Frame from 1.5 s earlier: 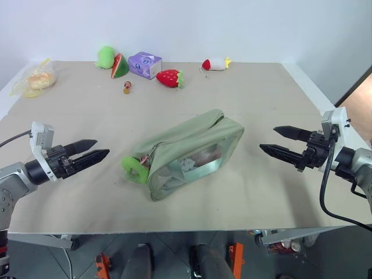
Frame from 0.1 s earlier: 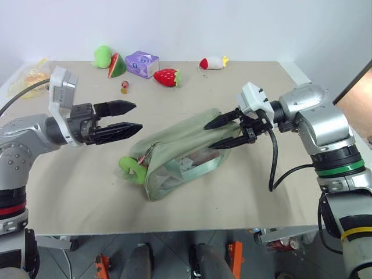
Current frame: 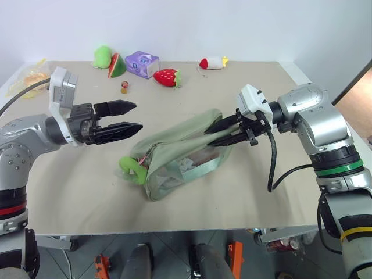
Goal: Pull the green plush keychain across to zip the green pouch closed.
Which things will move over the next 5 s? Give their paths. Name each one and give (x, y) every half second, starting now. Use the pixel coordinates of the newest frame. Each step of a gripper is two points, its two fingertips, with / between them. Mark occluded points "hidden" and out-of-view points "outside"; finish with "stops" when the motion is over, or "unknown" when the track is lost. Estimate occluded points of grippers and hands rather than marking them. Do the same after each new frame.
green zippered pouch with clear window: (183, 153) (190, 143) (198, 133) (201, 128) (201, 129) (200, 131) stops
green plush ring keychain: (133, 170) (140, 149) (147, 128) (150, 114) stops
left gripper: (137, 106)/(144, 126) (132, 100)/(139, 120) (127, 94)/(135, 113) (126, 90)/(134, 108) (131, 91)/(139, 110) (136, 92)/(143, 112) (140, 93)/(148, 112) (135, 97)/(145, 110) (130, 106)/(141, 115) (138, 114)/(146, 119) (146, 121)/(150, 124)
right gripper: (204, 133)/(207, 145) (212, 123)/(211, 134) (219, 113)/(215, 124) (224, 110)/(217, 121) (238, 113)/(232, 129) (251, 116)/(246, 136) (254, 120)/(248, 138) (245, 127)/(241, 136) (242, 130)/(238, 135) stops

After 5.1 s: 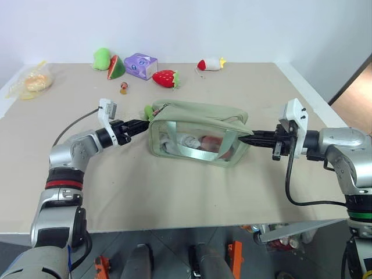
green plush ring keychain: (149, 115) (157, 89) (164, 63) (192, 94) (191, 95) (193, 103) (193, 103) (193, 103) (194, 102) stops
left gripper: (146, 121)/(150, 123) (152, 89)/(155, 92) (158, 58)/(161, 61) (189, 79)/(194, 85) (171, 78)/(182, 93) (151, 86)/(161, 102) (137, 108)/(144, 118) (151, 120)/(156, 128) (154, 120)/(157, 123) (155, 126)/(158, 128) (156, 126)/(160, 128)
right gripper: (242, 133)/(238, 138) (241, 133)/(237, 138) (240, 133)/(236, 138) (239, 134)/(235, 138) (239, 133)/(235, 138) (238, 133)/(234, 138) (238, 133)/(234, 138) (238, 134)/(234, 138) (240, 132)/(235, 138) (246, 121)/(237, 134) (265, 81)/(254, 101)

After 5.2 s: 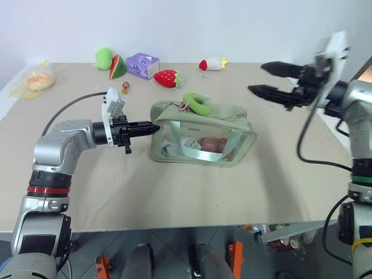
green plush ring keychain: (197, 104) (198, 105) (198, 104) (197, 102) (196, 103) (214, 86) (240, 69) (272, 95) (266, 130) (249, 146) (249, 147)
right gripper: (260, 66)/(248, 87) (217, 72)/(209, 97) (197, 82)/(191, 107) (195, 95)/(190, 111) (196, 106)/(192, 113) (213, 87)/(209, 94) (241, 73)/(238, 81) (272, 99)/(269, 104) (265, 131)/(263, 135) (248, 144)/(247, 150) (258, 136)/(255, 144)

